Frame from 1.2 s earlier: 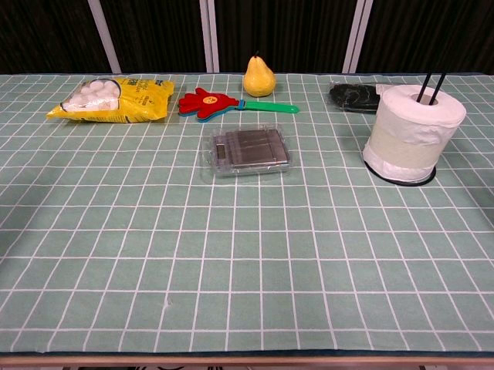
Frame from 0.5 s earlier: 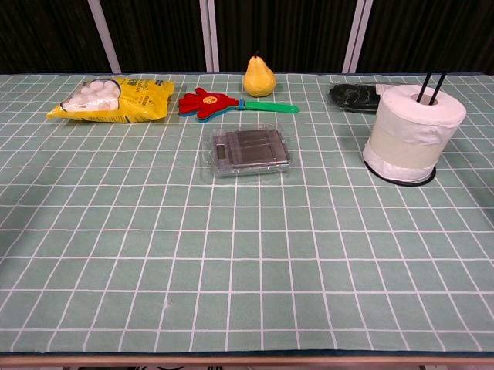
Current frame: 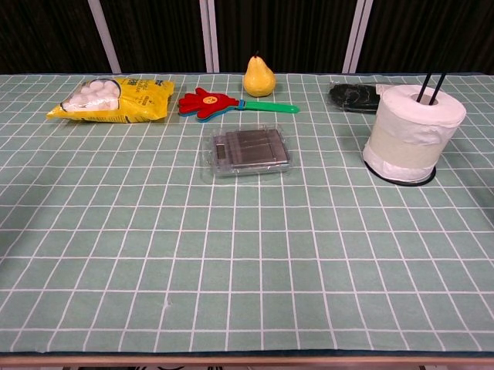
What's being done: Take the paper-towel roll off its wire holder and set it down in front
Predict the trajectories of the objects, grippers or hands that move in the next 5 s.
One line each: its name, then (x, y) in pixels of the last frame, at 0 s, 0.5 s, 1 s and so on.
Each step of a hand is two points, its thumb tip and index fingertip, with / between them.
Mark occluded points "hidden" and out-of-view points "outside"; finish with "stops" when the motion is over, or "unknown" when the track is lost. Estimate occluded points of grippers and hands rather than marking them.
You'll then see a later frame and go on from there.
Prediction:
white paper-towel roll: (413, 133) (413, 133) (413, 133) (413, 133) (412, 133) (409, 130) (400, 123) (396, 119) (401, 107) (421, 65) hidden
black wire holder: (412, 130) (412, 130) (412, 130) (412, 130) (412, 130) (411, 129) (400, 122) (395, 119) (394, 119) (393, 119) (398, 119)
black five-fingered robot hand: outside outside (469, 165)/(492, 125) (435, 159)/(471, 121) (411, 155)/(446, 118) (396, 150)/(428, 112) (383, 137)/(411, 102) (381, 131)/(406, 97) (387, 119)/(411, 86) (405, 81)/(431, 46) outside

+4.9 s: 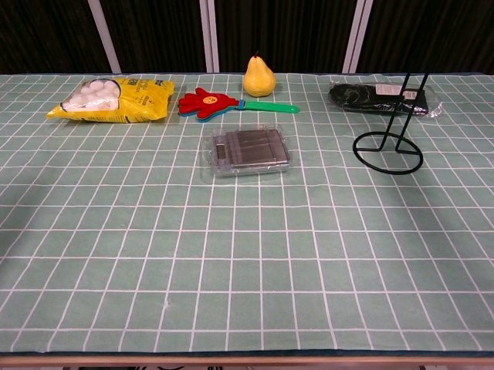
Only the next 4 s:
white paper-towel roll: hidden hidden hidden (462, 160) (436, 174) (422, 186) (429, 188) stops
black five-fingered robot hand: outside outside outside (475, 181)/(492, 135) (432, 198)/(458, 150) (418, 214)/(448, 163) outside outside outside

